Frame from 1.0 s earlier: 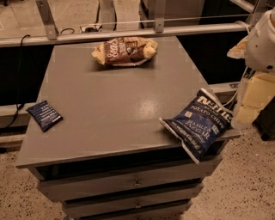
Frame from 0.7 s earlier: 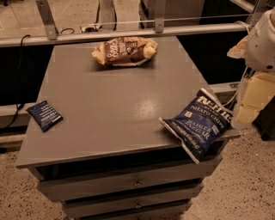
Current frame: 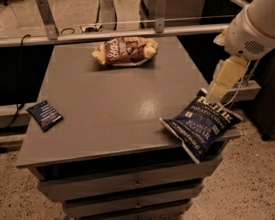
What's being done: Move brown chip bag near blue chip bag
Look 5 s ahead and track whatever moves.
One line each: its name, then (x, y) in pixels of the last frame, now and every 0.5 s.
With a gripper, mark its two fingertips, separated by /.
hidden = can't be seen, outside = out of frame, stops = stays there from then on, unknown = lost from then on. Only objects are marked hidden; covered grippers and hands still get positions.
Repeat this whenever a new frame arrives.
brown chip bag: (125, 52) (125, 52) (125, 52) (125, 52) (125, 52) (123, 52) (121, 53) (122, 53) (128, 52) (136, 55) (145, 61)
robot gripper: (211, 100)/(215, 41) (188, 80)/(198, 31) (166, 64)/(180, 24) (149, 60)/(166, 25) (133, 60)/(151, 30) (131, 59)/(144, 36) (128, 58)/(138, 42) (130, 55)/(135, 45) (138, 46)/(141, 40) (146, 45)/(149, 38) (156, 50)/(158, 43)

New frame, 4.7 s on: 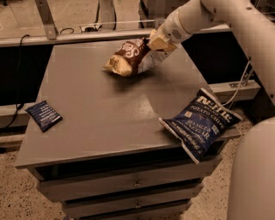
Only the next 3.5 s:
brown chip bag: (139, 56) (149, 64) (157, 71) (166, 78) (173, 83) (173, 86) (173, 89) (172, 88)
robot gripper: (149, 46)/(151, 39) (159, 52)/(162, 45) (170, 59)/(172, 53) (180, 67)/(182, 61) (186, 73)/(189, 65) (187, 76)/(190, 68) (186, 86)/(190, 69) (197, 90)/(211, 50)

